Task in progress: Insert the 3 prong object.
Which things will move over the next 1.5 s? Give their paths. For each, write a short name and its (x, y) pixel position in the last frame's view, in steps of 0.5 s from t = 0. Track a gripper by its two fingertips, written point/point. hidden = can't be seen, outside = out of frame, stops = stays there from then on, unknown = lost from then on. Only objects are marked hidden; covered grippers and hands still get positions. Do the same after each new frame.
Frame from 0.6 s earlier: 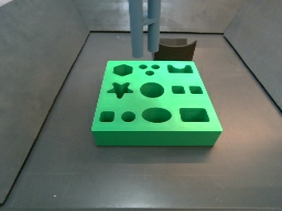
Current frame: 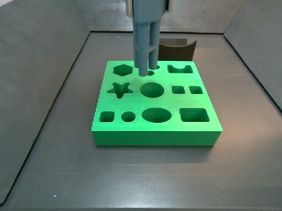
blue three-prong peg: (148, 32) (149, 34) (151, 38) (154, 50)
robot gripper: (130, 16)/(169, 11) (136, 24)/(167, 18) (139, 29)/(168, 23) (144, 44)/(170, 37)

